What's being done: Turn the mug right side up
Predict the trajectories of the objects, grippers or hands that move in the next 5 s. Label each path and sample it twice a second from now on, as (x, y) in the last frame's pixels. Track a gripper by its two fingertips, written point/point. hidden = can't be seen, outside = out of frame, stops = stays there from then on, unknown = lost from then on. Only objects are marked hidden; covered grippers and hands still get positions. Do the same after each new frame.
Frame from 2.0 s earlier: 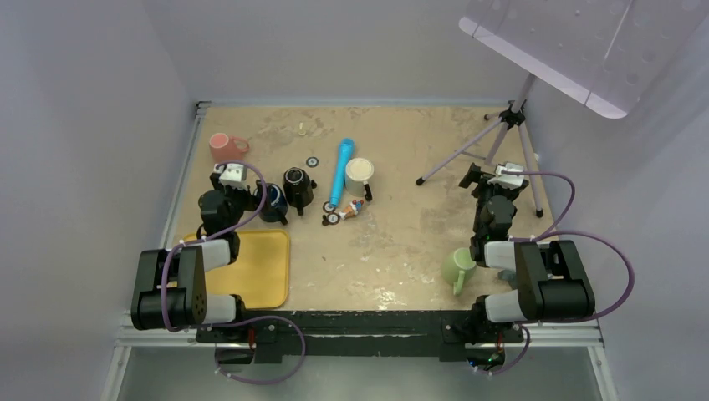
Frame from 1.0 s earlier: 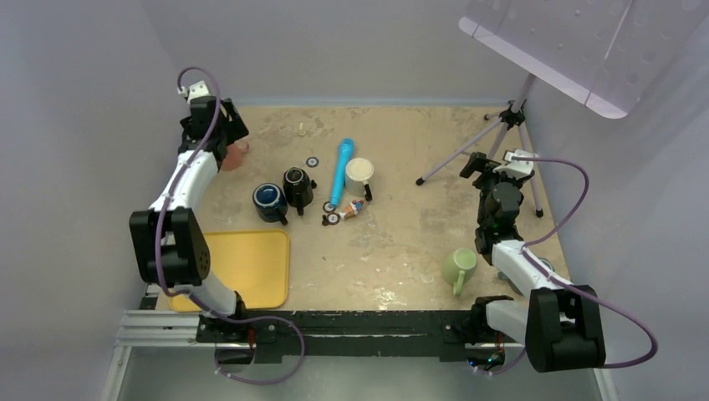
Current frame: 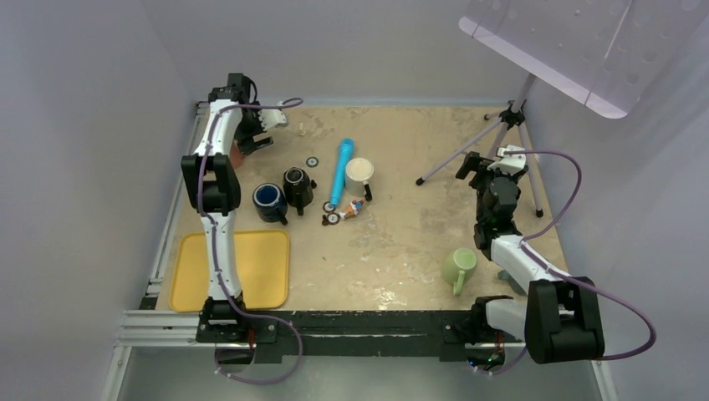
pink mug: (232, 153) (232, 154) (235, 154) (243, 145) (266, 165) (276, 176) (284, 175) (298, 159) (302, 160) (215, 192) (193, 237)
robot's left gripper: (241, 130)/(249, 154) (237, 146)/(238, 147) (236, 129)/(237, 131) (244, 123)/(247, 124) (271, 137)/(272, 138) (287, 149)/(288, 150) (268, 132)/(289, 150) (279, 140)/(303, 163) (294, 151)/(294, 152) (205, 176)/(205, 176) (179, 232)/(179, 232)
robot's right gripper: (468, 155)/(500, 162) (467, 156)/(499, 163) (441, 149)/(474, 151) (296, 151)/(312, 128) (301, 172)/(309, 149) (293, 177)/(299, 157) (302, 166)/(303, 166) (319, 160)/(319, 160) (313, 161)/(314, 161) (309, 159)/(336, 148) (307, 178)/(332, 165)

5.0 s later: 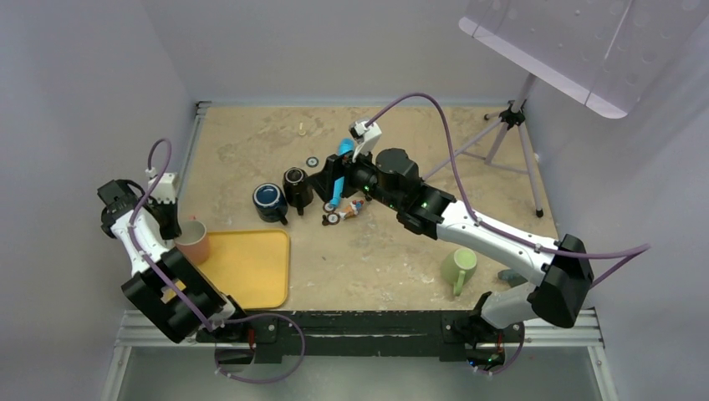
dark blue mug: (270, 204) (270, 204) (270, 204) (270, 204) (270, 204) (269, 203) (263, 189) (243, 123) (255, 126) (246, 133) (232, 156)
robot's left gripper: (178, 231)/(178, 231) (167, 227)/(173, 227) (165, 228)/(185, 228) (175, 217)/(195, 219) (187, 212)/(208, 214) (187, 204)/(208, 206) (203, 193)/(219, 194) (219, 155)/(229, 156) (230, 140)/(237, 143) (239, 133)/(241, 134) (225, 168)/(226, 168)
robot's right gripper: (307, 178)/(332, 165) (305, 178)/(330, 164) (275, 223)/(295, 207) (275, 216)/(286, 205) (278, 217)/(290, 206) (274, 219)/(286, 208) (277, 208)/(279, 206) (252, 137)/(254, 135) (267, 147)/(268, 146) (259, 155)/(260, 153) (266, 178)/(283, 162)

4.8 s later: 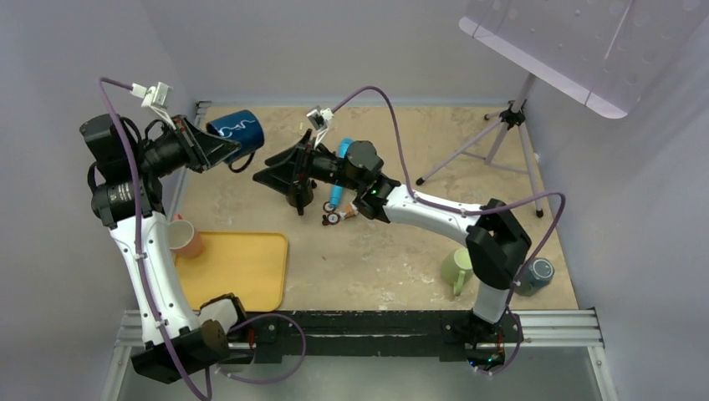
dark blue mug: (235, 136) (228, 198) (223, 240) stops
black mug: (298, 188) (298, 188) (298, 188) (296, 188) (294, 187) (290, 167) (283, 134) (271, 145) (260, 144) (253, 193) (253, 223)
robot's left gripper: (238, 142)/(238, 142) (233, 240)/(233, 240) (229, 249)/(229, 249) (224, 233)/(237, 242) (226, 220)/(243, 232) (235, 206)/(253, 218) (256, 173)/(267, 189) (252, 160)/(264, 175) (258, 162)/(260, 164) (249, 188)/(250, 189) (251, 241)/(252, 242)
robot's right gripper: (254, 175)/(266, 161) (282, 178)/(306, 162) (288, 190)/(314, 178) (293, 205)/(319, 194) (294, 195)/(300, 193) (297, 193)/(300, 191) (294, 153)/(295, 151) (282, 172)/(282, 170) (266, 170)/(267, 168) (277, 185)/(298, 171) (326, 180)/(357, 171)

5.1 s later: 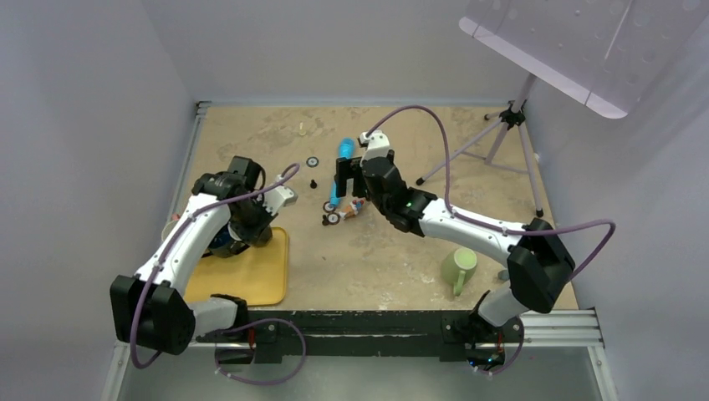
cream mug: (359, 177) (359, 177) (359, 177) (361, 173) (366, 162) (344, 129) (314, 148) (282, 153) (244, 177) hidden hidden
robot's left gripper: (254, 240)/(255, 241) (254, 235)/(258, 239) (256, 222)/(265, 233) (260, 232)/(269, 245) (257, 211)/(271, 227) (273, 174)/(291, 197) (292, 157)/(302, 177) (294, 168)/(295, 169) (224, 229)/(226, 231) (190, 274)/(192, 275) (190, 291)/(192, 292)
robot's right gripper: (336, 177)/(367, 170) (357, 191)/(382, 185) (356, 191)/(373, 187) (361, 191)/(370, 188) (369, 185)/(372, 184) (343, 148)/(344, 146) (313, 182)/(314, 179) (289, 181)/(290, 174) (296, 197)/(311, 172) (305, 195)/(324, 170) (307, 195)/(327, 170)

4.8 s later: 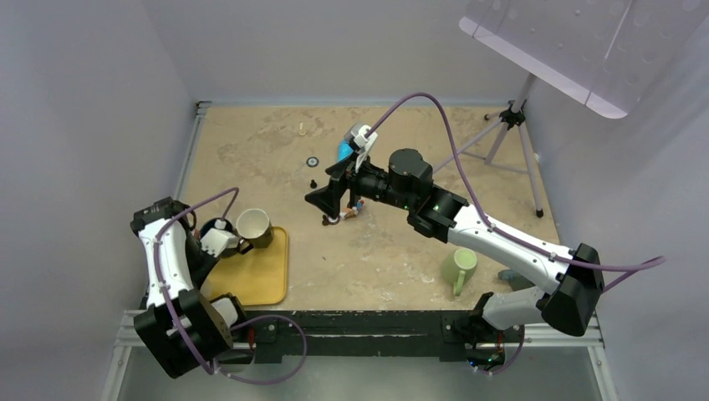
light green mug: (460, 268) (460, 268) (460, 268) (460, 268) (455, 267) (422, 260) (408, 257) (408, 256) (407, 252) (404, 247) (403, 244)
robot's left gripper: (192, 297)/(194, 299) (189, 287)/(191, 288) (182, 274)/(197, 285) (224, 211)/(237, 227) (253, 209)/(263, 227) (251, 217)/(261, 236) (252, 217)/(262, 236) (250, 214)/(260, 234) (251, 210)/(261, 229) stops
robot's right gripper: (306, 196)/(325, 171) (308, 192)/(329, 168) (353, 174)/(383, 164) (430, 212)/(464, 222) (450, 239)/(480, 257) (401, 231)/(433, 240) (399, 231)/(434, 224) (414, 246)/(435, 217) (419, 272)/(434, 243) (400, 249)/(416, 226) (393, 230)/(423, 215)

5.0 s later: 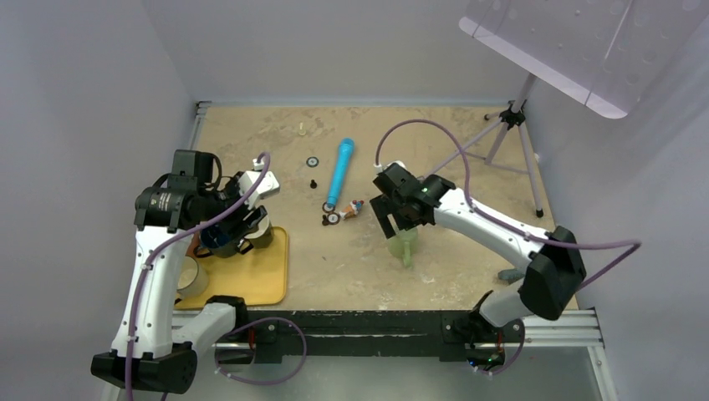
light green mug: (403, 244) (407, 241) (384, 213) (354, 177) (316, 171) (293, 172) (248, 226) (222, 266) (220, 273) stops
robot's left gripper: (248, 208)/(258, 228) (248, 212)/(258, 232) (251, 218)/(262, 238) (270, 201)/(282, 232) (280, 177)/(291, 199) (291, 185)/(292, 186) (246, 228)/(249, 231) (220, 282)/(222, 285) (224, 281)/(225, 283) (221, 277)/(227, 290) (219, 251)/(228, 270)
robot's right gripper: (393, 229)/(423, 214) (401, 250)/(432, 246) (404, 247)/(407, 247) (355, 201)/(358, 200) (310, 206)/(311, 202) (292, 195)/(293, 191) (322, 196)/(347, 176) (334, 201)/(364, 184) (343, 203)/(374, 188) (359, 194)/(393, 185) (482, 189)/(505, 217)

